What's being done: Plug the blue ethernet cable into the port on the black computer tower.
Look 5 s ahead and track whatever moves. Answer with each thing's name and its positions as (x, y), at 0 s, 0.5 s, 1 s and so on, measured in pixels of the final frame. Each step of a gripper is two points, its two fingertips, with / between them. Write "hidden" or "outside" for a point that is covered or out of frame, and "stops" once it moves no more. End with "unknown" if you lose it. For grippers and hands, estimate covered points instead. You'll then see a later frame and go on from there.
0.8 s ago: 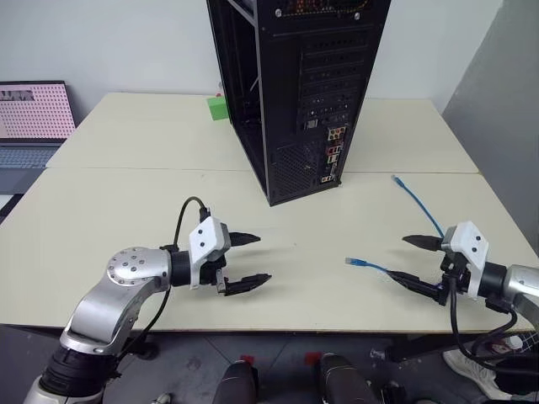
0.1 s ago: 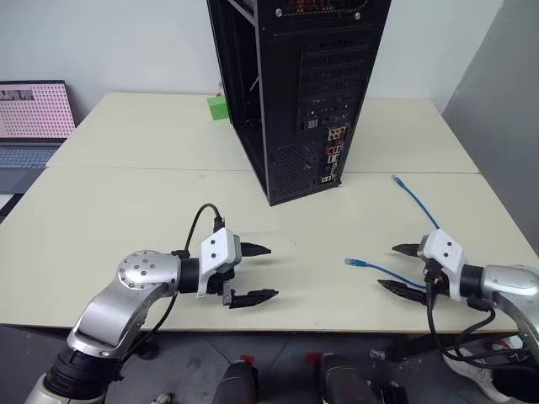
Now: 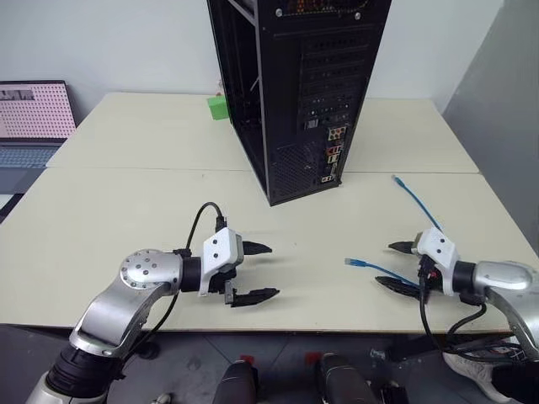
blue ethernet cable: (413, 244) (413, 244) (412, 242) (389, 236) (376, 237) (373, 237) (373, 238) (373, 242) stops
left gripper: (272, 250)/(280, 290) (276, 248)/(283, 290) (282, 247)/(288, 288) (294, 241)/(300, 280) (302, 239)/(307, 270) (303, 245)/(306, 262) (302, 247)/(303, 255) (302, 245)/(299, 254) (303, 242)/(299, 252) (304, 237)/(299, 248) (306, 234)/(302, 248)
right gripper: (387, 246)/(375, 278) (378, 254)/(371, 273) (372, 259)/(369, 266) (342, 248)/(341, 254) (324, 249)/(323, 255) (320, 250)/(319, 256) (327, 246)/(324, 261) (331, 239)/(326, 264) (317, 237)/(310, 259) (308, 239)/(303, 252) (306, 240)/(304, 247)

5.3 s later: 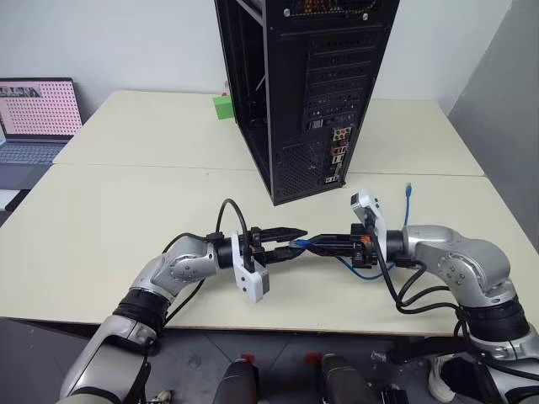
blue ethernet cable: (371, 243) (378, 231) (385, 215) (390, 205) (389, 205) (389, 205) (389, 204) (387, 204) (384, 202) stops
left gripper: (307, 232)/(305, 249) (292, 209)/(304, 229) (280, 190)/(307, 208) (273, 178)/(310, 195) stops
right gripper: (307, 240)/(306, 247) (322, 210)/(321, 217) (337, 175)/(335, 181) (346, 153)/(344, 160) (344, 152)/(342, 159) (345, 152)/(343, 159) (344, 152)/(343, 159) (341, 152)/(339, 159) (338, 151)/(336, 158) (335, 150)/(333, 157) (334, 150)/(332, 157)

